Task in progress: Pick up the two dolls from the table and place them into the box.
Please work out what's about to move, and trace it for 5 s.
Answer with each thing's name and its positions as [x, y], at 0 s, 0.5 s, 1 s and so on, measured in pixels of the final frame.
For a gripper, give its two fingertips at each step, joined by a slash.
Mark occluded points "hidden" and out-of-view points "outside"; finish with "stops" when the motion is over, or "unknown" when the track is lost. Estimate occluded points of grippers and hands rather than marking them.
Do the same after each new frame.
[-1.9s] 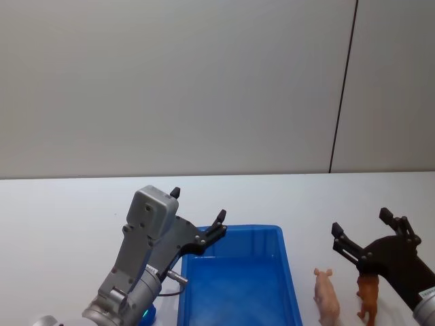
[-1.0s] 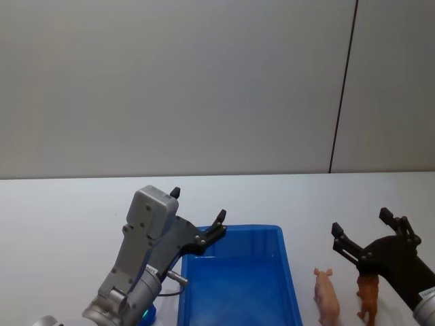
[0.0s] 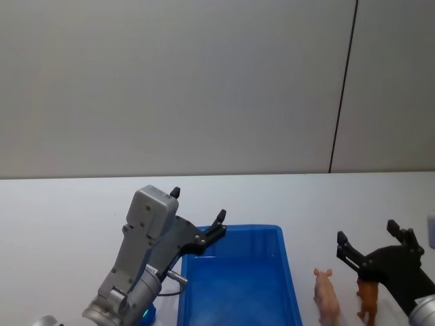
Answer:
brown toy lion: [368, 291] [368, 291] [368, 291] [368, 291] [363, 288] [362, 264] [335, 237] [293, 244] [244, 277] [220, 272] [220, 272]
right gripper: [340, 232]/[390, 221] [343, 251]/[390, 242] [346, 270]/[391, 264] [349, 288]/[387, 284] [355, 296]/[377, 293] [357, 276]/[376, 273] [330, 249]/[349, 245] [289, 233]/[309, 226] [249, 237]/[278, 223] [247, 244]/[289, 226] [276, 255]/[321, 239]

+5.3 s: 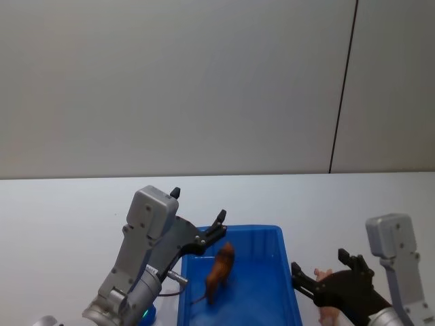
pink toy pig: [326, 298] [326, 298] [326, 298] [326, 295] [325, 279] [324, 262] [276, 281] [225, 311] [215, 322] stops
left gripper: [178, 188]/[224, 211] [178, 188]/[224, 211] [178, 188]/[224, 211] [178, 188]/[224, 211] [178, 188]/[224, 211] [178, 188]/[224, 211] [178, 188]/[224, 211] [178, 188]/[224, 211] [178, 188]/[224, 211] [178, 188]/[224, 211] [169, 195]/[215, 217]
right gripper: [294, 264]/[341, 250] [299, 277]/[342, 264] [304, 290]/[344, 279] [309, 297]/[344, 288] [311, 284]/[340, 276] [313, 270]/[336, 264] [271, 258]/[297, 249] [238, 253]/[273, 239] [261, 254]/[303, 241] [293, 254]/[339, 243] [309, 254]/[358, 244]

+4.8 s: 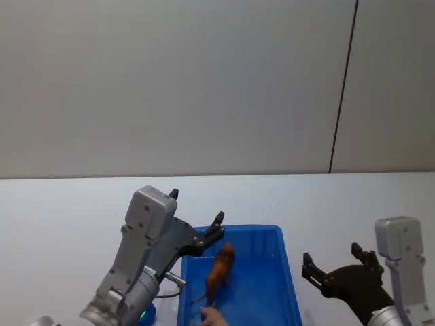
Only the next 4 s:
round blue toy: [141, 310] [141, 310] [141, 310] [141, 310] [142, 310] [141, 301] [135, 262] [159, 230] [203, 292]
left gripper: [176, 190]/[222, 212] [155, 212]/[200, 233] [129, 246]/[173, 265] [119, 270]/[160, 287] [130, 285]/[156, 297] [136, 283]/[150, 289] [131, 247]/[144, 252] [154, 218]/[167, 223] [196, 197]/[221, 214]
right gripper: [306, 254]/[354, 244] [312, 254]/[361, 245] [315, 254]/[364, 245] stops

